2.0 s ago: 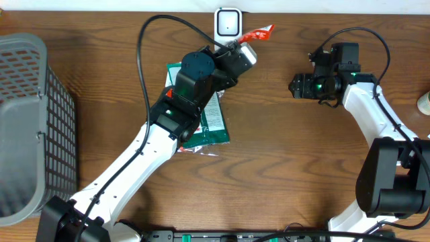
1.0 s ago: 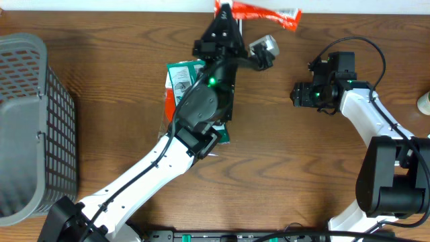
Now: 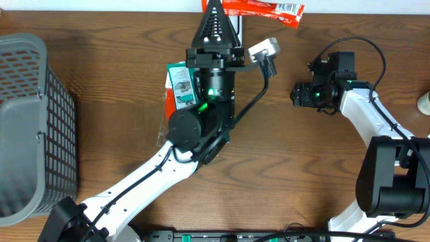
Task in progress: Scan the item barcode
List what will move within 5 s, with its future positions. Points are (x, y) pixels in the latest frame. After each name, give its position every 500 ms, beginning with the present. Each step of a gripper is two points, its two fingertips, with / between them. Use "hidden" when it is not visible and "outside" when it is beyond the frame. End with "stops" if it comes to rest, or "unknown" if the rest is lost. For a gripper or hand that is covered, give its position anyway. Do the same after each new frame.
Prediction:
red stick sachet: (253, 9) (255, 14) (258, 19) (252, 20) (244, 21) (231, 44) (212, 53) (206, 48) (212, 31) (219, 27) (227, 32)
robot's left gripper: outside outside (216, 2)/(216, 2) (216, 3)/(217, 2) (223, 7)/(224, 7) (206, 52)/(207, 53) (223, 93)/(224, 93) (206, 65)/(207, 64) (221, 45)/(222, 45) (227, 47)/(227, 47) (234, 49)/(234, 49)

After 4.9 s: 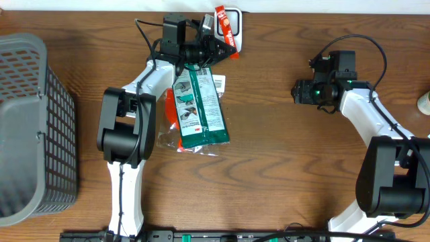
red stick sachet: (227, 32) (228, 31) (228, 29) (229, 28) (231, 32) (232, 36) (235, 33) (245, 22) (260, 41) (293, 57) (315, 61)
robot's left gripper: (234, 49)/(235, 49) (235, 50)/(235, 50) (235, 46)/(236, 46) (236, 43)/(236, 43) (236, 43)/(236, 43) (239, 53)/(240, 53) (240, 49)/(241, 49) (246, 41)/(246, 41) (274, 55)/(275, 55) (299, 74)/(300, 74) (319, 81)/(320, 82)
robot's right gripper: (292, 92)/(311, 93) (292, 92)/(311, 93) (293, 92)/(311, 93) (293, 92)/(311, 93) (293, 92)/(310, 93) (293, 92)/(310, 94) (293, 92)/(310, 94) (298, 92)/(307, 93) (342, 87)/(342, 87) (414, 26)/(414, 26) (414, 27)/(414, 27)

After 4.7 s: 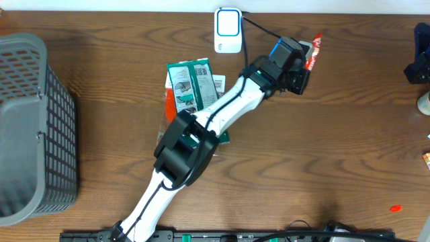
red stick sachet: (311, 58) (318, 63) (325, 69) (327, 68) (305, 55) (289, 46) (286, 42) (285, 39) (285, 39) (284, 40) (300, 31)
robot's left gripper: (308, 77)/(308, 78) (322, 80)/(323, 80) (331, 106)/(332, 107) (312, 83)/(313, 84) (300, 80)/(301, 81) (281, 60)/(281, 61) (281, 62)/(282, 62) (282, 63)/(283, 63) (282, 63)/(283, 63) (281, 63)/(282, 63) (275, 60)/(289, 66)
robot's right gripper: (418, 26)/(418, 26) (411, 27)/(411, 27) (395, 38)/(399, 39) (350, 45)/(371, 56) (341, 45)/(357, 42) (323, 51)/(328, 48) (302, 50)/(301, 44) (299, 38)/(297, 35) (285, 34)/(282, 31) (284, 32)/(284, 32) (289, 25)/(289, 25)

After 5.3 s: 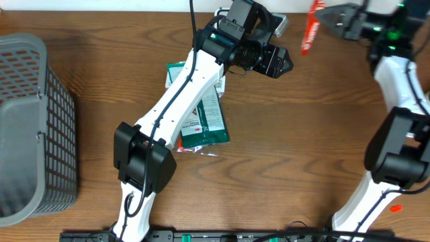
red stick sachet: (312, 24) (425, 49) (427, 52) hidden hidden hidden hidden hidden hidden (429, 137) (429, 141)
robot's left gripper: (273, 60)/(292, 67) (263, 57)/(285, 65) (261, 54)/(283, 63) (258, 52)/(280, 61) (257, 50)/(280, 59) (257, 50)/(280, 59) (257, 51)/(280, 59) (256, 53)/(279, 61) (254, 56)/(277, 64) stops
robot's right gripper: (324, 14)/(324, 14) outside outside (395, 82)/(395, 82) outside outside outside outside outside outside outside

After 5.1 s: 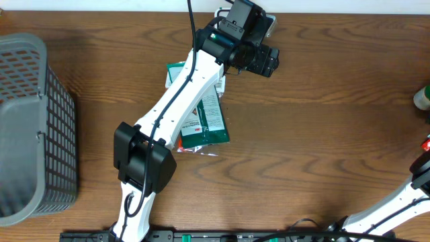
robot's left gripper: (254, 56)/(277, 65) (254, 57)/(277, 65) (255, 54)/(278, 62) (207, 7)/(234, 15) outside (59, 38)/(91, 32) (51, 61)/(84, 51) (48, 67)/(81, 55) (49, 101)/(80, 85) (58, 114)/(87, 97) (70, 117)/(97, 102)
robot's right gripper: outside outside outside outside (333, 15)/(361, 15) (251, 42)/(270, 44) (212, 92)/(230, 95) (209, 116)/(226, 120) (208, 122)/(219, 125) (214, 124)/(214, 124) (206, 118)/(214, 120)

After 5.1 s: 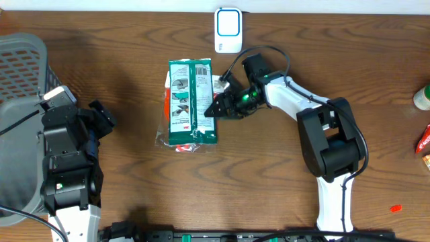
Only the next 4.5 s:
green and white 3M packet: (192, 102) (192, 102) (192, 102) (192, 102) (192, 102) (191, 103) (187, 103) (182, 102) (179, 102) (179, 102)
robot's left gripper: (71, 117)/(98, 102) (71, 117)/(99, 101) (71, 117)/(99, 101) (71, 117)/(99, 101) (71, 117)/(99, 102) (71, 117)/(99, 102) (72, 117)/(100, 102) (73, 118)/(101, 103) (73, 121)/(105, 103) (106, 117)/(134, 103)
robot's right gripper: (205, 114)/(214, 116) (214, 114)/(224, 116) (222, 112)/(230, 114) (222, 101)/(232, 102) (206, 108)/(216, 107) (207, 114)/(217, 114) (203, 116)/(211, 116) (195, 119)/(203, 119) (191, 120)/(198, 121) (192, 121)/(200, 121)

